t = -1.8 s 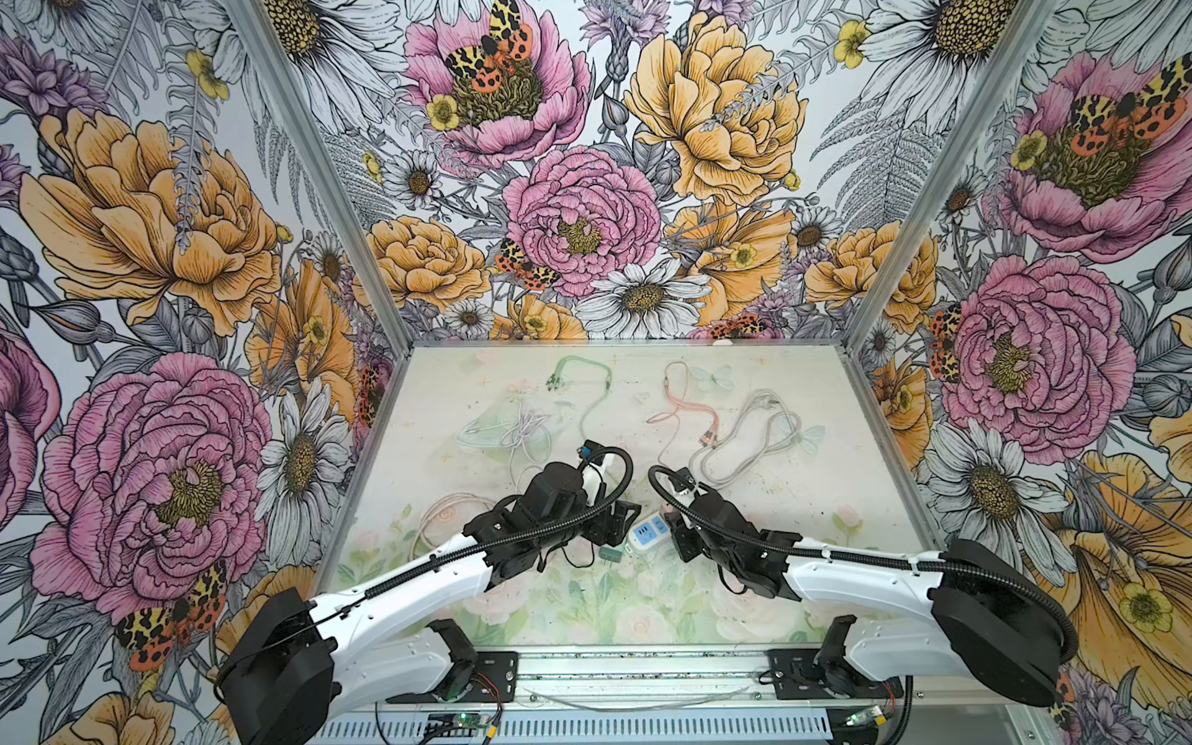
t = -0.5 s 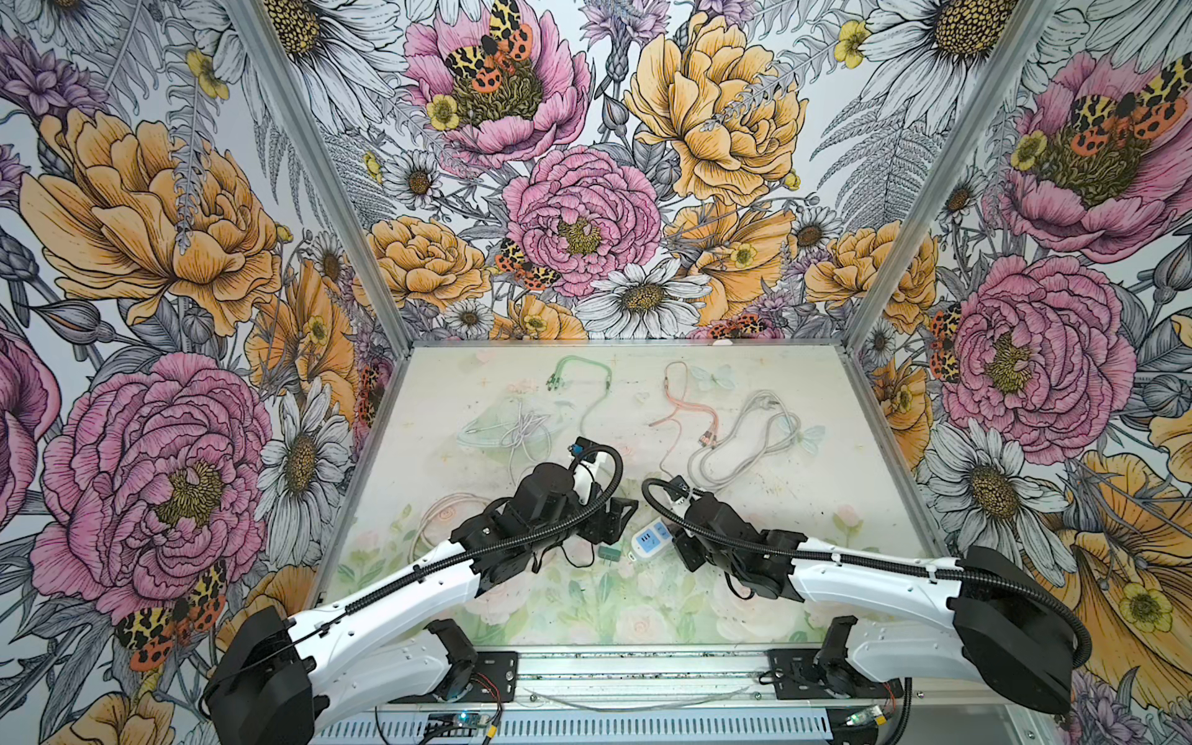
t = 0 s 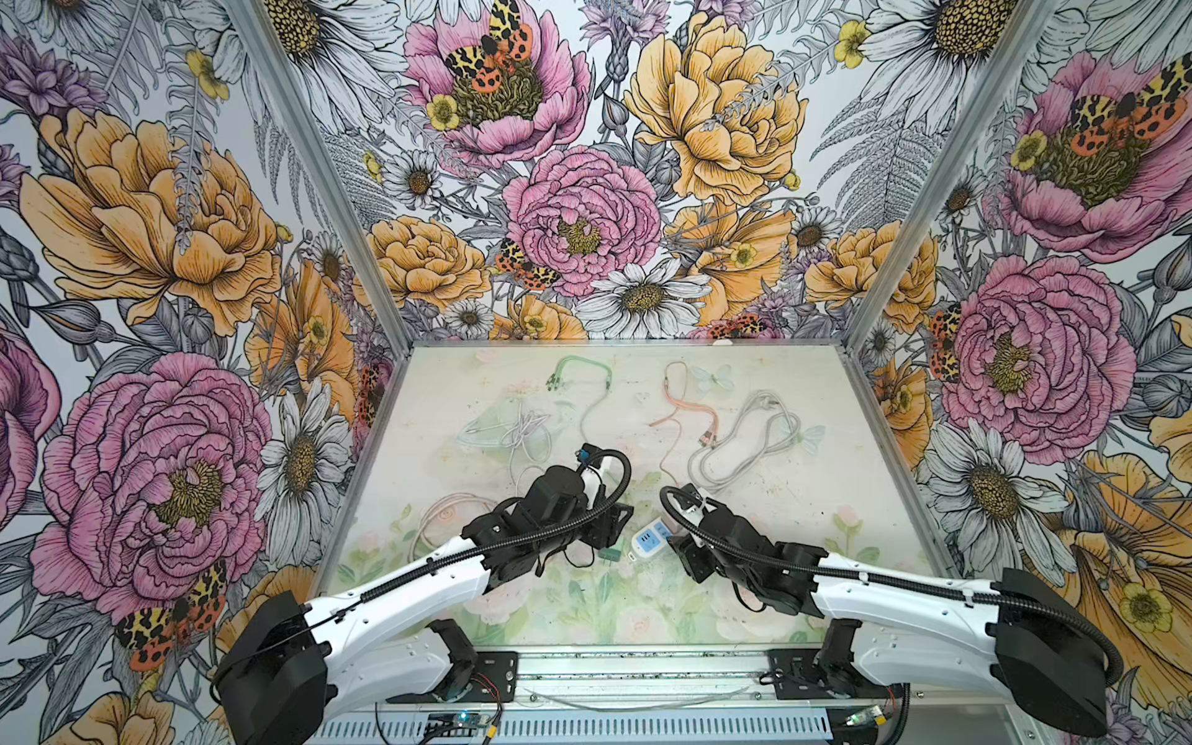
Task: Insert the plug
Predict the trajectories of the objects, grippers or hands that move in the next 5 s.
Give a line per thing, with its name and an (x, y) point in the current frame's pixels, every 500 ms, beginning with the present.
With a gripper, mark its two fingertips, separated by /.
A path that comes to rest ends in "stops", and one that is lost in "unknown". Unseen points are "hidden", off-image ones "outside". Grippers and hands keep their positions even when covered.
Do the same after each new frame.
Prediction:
white power strip: (670, 523) (674, 523) (676, 523) (677, 524) (683, 530) (700, 545) (714, 549) (716, 541) stops
pink charger plug: (672, 520) (672, 516) (674, 516) (675, 517) (684, 523) (702, 536) (717, 540) (718, 533) stops
robot's left gripper: (606, 501)/(632, 512) (635, 528)/(648, 533) (639, 531)/(644, 533) (629, 531)/(634, 532) (636, 551)/(641, 552) (666, 568)/(673, 571) (691, 569)/(698, 571) (697, 563)/(704, 565) (672, 519)/(681, 520) (638, 522)/(656, 527) (610, 549)/(634, 555)
robot's right gripper: (669, 540)/(690, 525) (685, 546)/(703, 537) (708, 528)/(720, 525) (708, 529)/(721, 526) (718, 523)/(731, 522) (742, 536)/(752, 538) (738, 554)/(746, 557) (725, 530)/(731, 532) (727, 523)/(739, 528) (741, 499)/(758, 505) (751, 484)/(769, 489)

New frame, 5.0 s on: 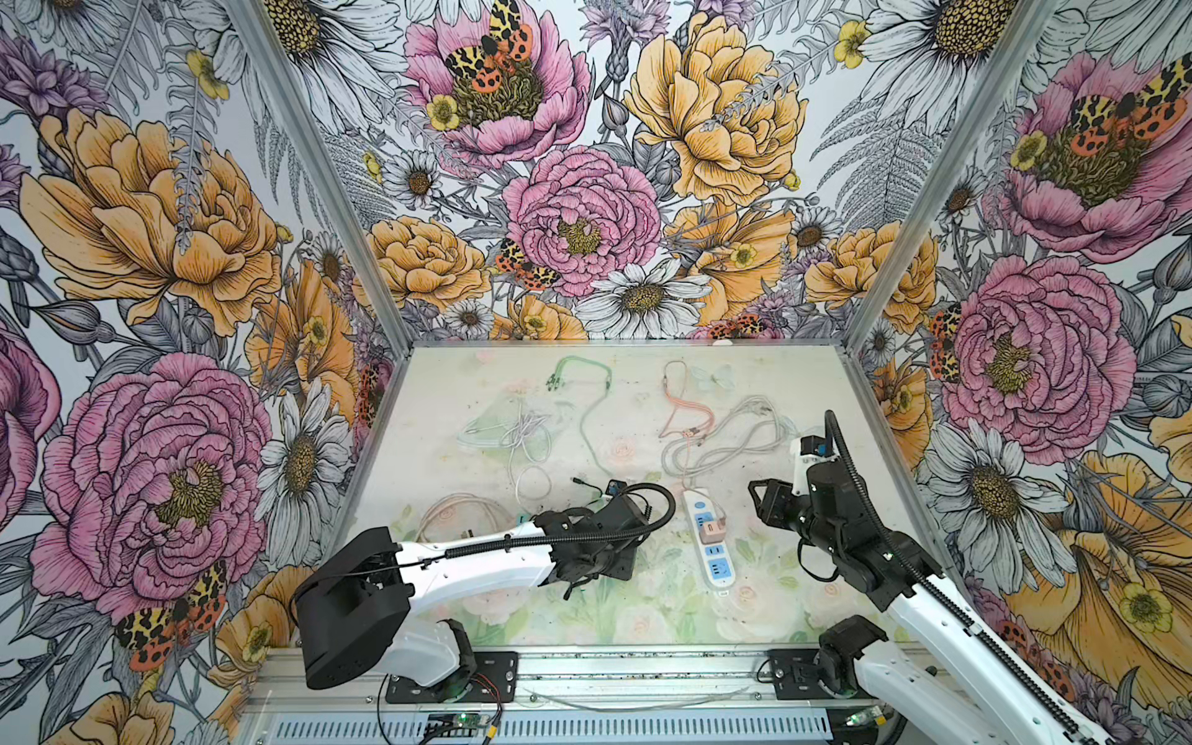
robot's left gripper: (609, 549)/(632, 555) (587, 549)/(616, 553) (595, 551)/(623, 556) (600, 555)/(628, 560) (608, 550)/(632, 554) (606, 542)/(633, 543) (612, 541)/(631, 545) (626, 535)/(644, 545) (614, 521)/(631, 530) stops
robot's right gripper: (750, 485)/(769, 489) (738, 488)/(755, 491) (736, 486)/(752, 488) (735, 487)/(752, 489) (735, 487)/(751, 489) (732, 489)/(748, 492) (720, 486)/(734, 487) (680, 502)/(693, 500) (661, 503)/(673, 500) (640, 496)/(655, 486) (634, 499)/(648, 487)

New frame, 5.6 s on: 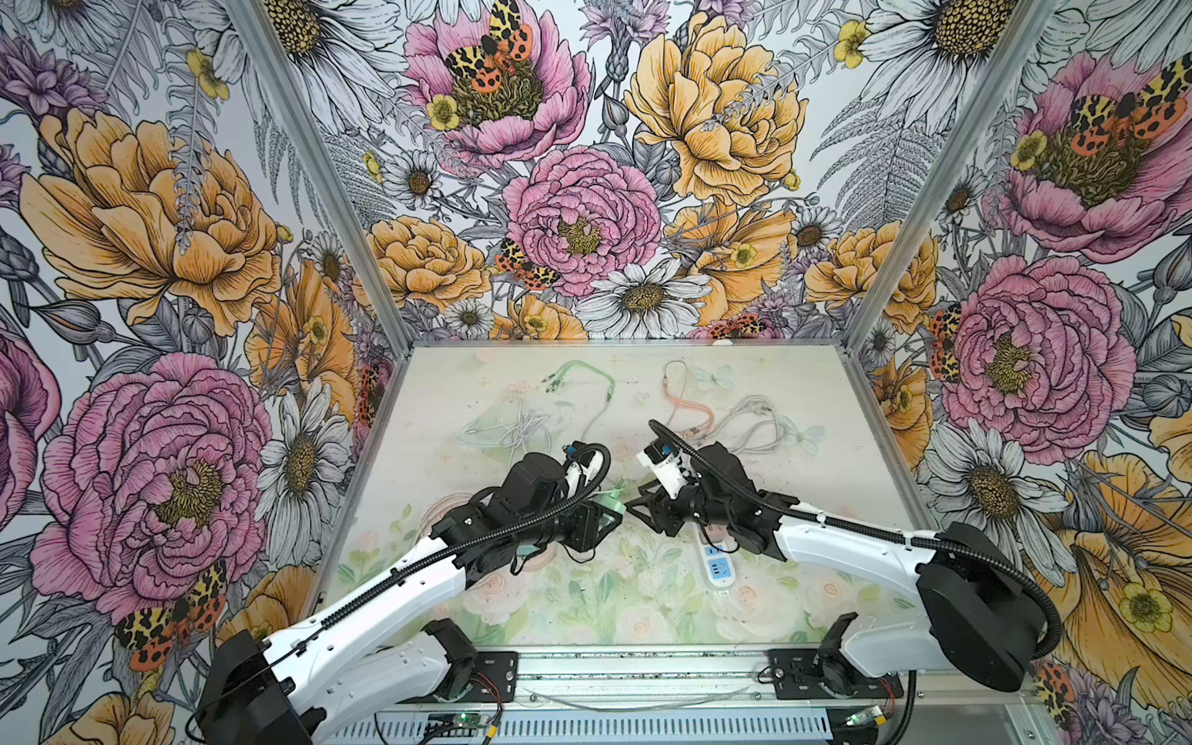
robot's left gripper: (603, 513)/(620, 520) (604, 520)/(620, 527) (599, 524)/(615, 531) (591, 515)/(607, 520) (593, 516)/(609, 522) (596, 520)/(612, 526) (599, 529)/(615, 535) (612, 525)/(627, 534) (595, 495)/(613, 504) (595, 486)/(613, 496) (612, 497)/(629, 511)
robot's right gripper: (626, 506)/(639, 492) (618, 480)/(623, 476) (635, 459)/(636, 458) (627, 491)/(639, 477) (606, 501)/(618, 485) (604, 479)/(605, 478) (633, 442)/(634, 441) (638, 456)/(641, 454) (647, 459)/(662, 453) (658, 465)/(673, 458) (656, 480)/(669, 473)

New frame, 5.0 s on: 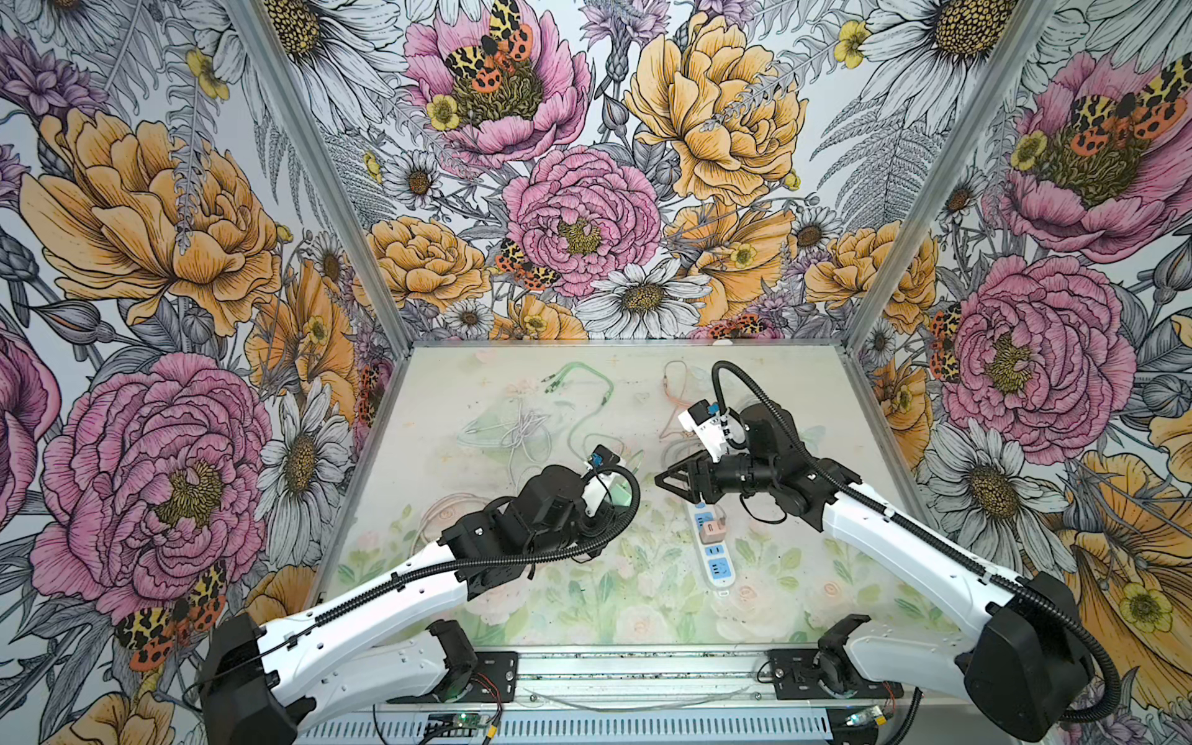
green charger plug: (620, 494) (638, 495) (651, 495) (658, 495) (659, 492) (658, 492) (658, 492) (657, 497) (675, 498) (687, 527) (700, 546)
robot's left gripper: (611, 496)/(628, 511) (627, 491)/(643, 508) (638, 493)/(652, 511) (645, 498)/(658, 519) (642, 499)/(652, 520) (642, 497)/(651, 519) (642, 477)/(660, 515) (586, 459)/(618, 483) (601, 486)/(629, 502) (618, 511)/(643, 522) (589, 505)/(614, 511)
robot's right gripper: (657, 479)/(669, 472) (654, 492)/(664, 484) (651, 500)/(659, 492) (649, 505)/(654, 500) (646, 508)/(651, 505) (644, 512)/(648, 509) (645, 508)/(649, 505) (659, 494)/(664, 489) (678, 511)/(684, 501) (690, 538)/(694, 524) (705, 546)/(710, 533)

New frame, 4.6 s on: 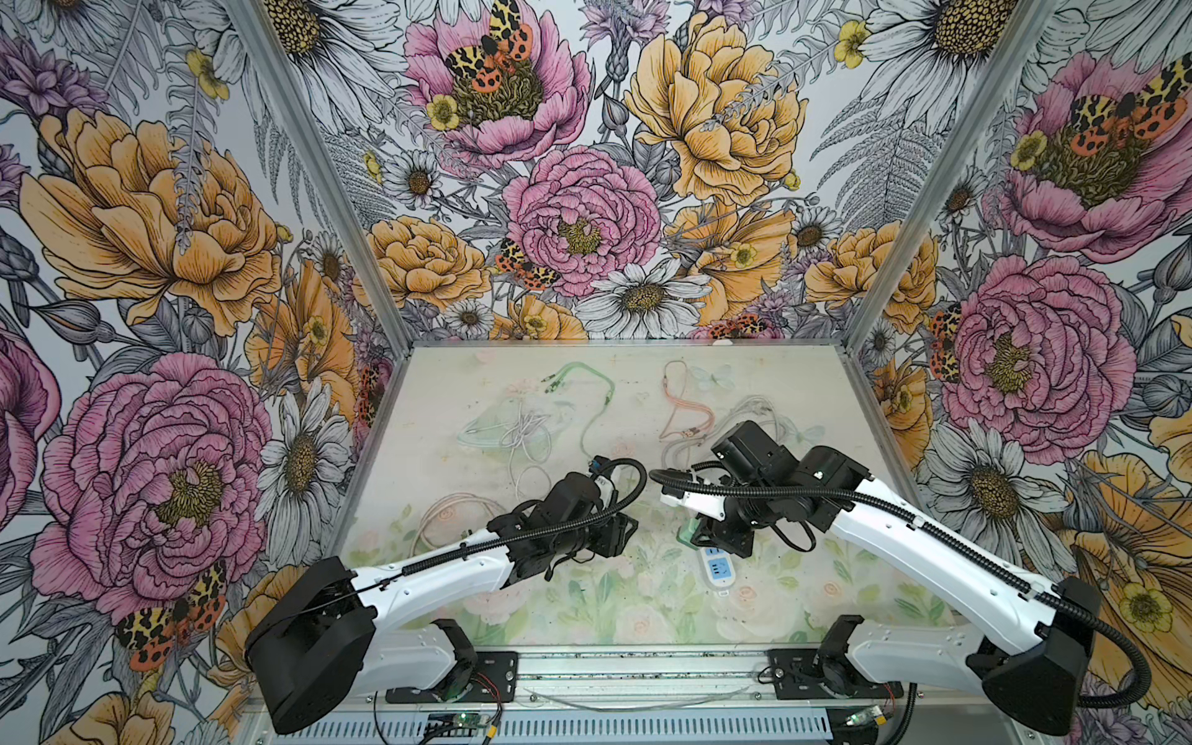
green charger plug: (689, 533) (698, 546) (697, 547) (710, 556) hidden hidden hidden hidden hidden hidden hidden
robot's left gripper: (611, 516)/(636, 525) (589, 505)/(613, 511) (590, 514)/(615, 519) stops
robot's right gripper: (695, 541)/(698, 526) (701, 542)/(707, 530) (688, 541)/(699, 532) (708, 562)/(721, 557) stops

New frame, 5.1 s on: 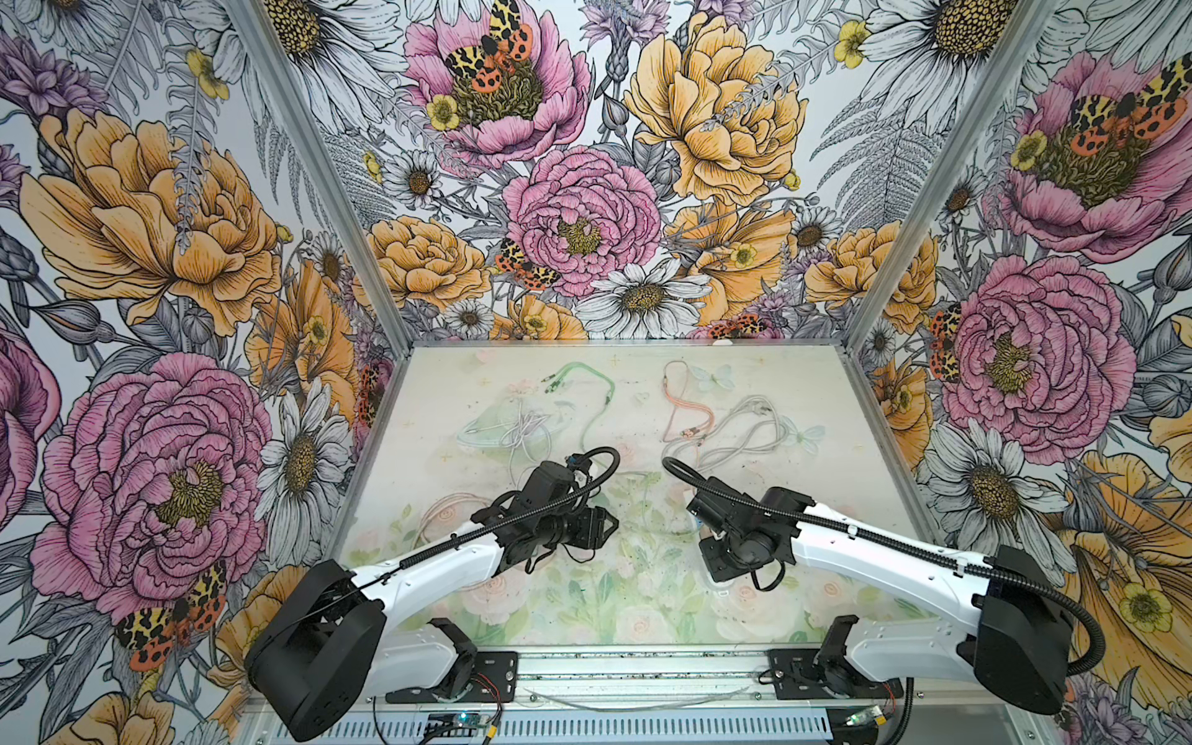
robot's left gripper: (593, 520)/(617, 525) (593, 519)/(617, 524) (592, 519)/(616, 524) (592, 519)/(615, 524) (590, 519)/(614, 524) (588, 519)/(612, 524) (587, 516)/(611, 521) (585, 515)/(610, 520) (582, 511)/(608, 517) (555, 466)/(587, 472) (491, 407)/(542, 405)
robot's right gripper: (714, 566)/(727, 561) (712, 569)/(725, 565) (712, 571)/(725, 566) (711, 571)/(724, 566) (706, 567)/(719, 562) (690, 568)/(708, 562) (694, 569)/(713, 561) (707, 559)/(726, 552) (707, 542)/(731, 533) (720, 489)/(749, 476) (755, 423)/(785, 418)

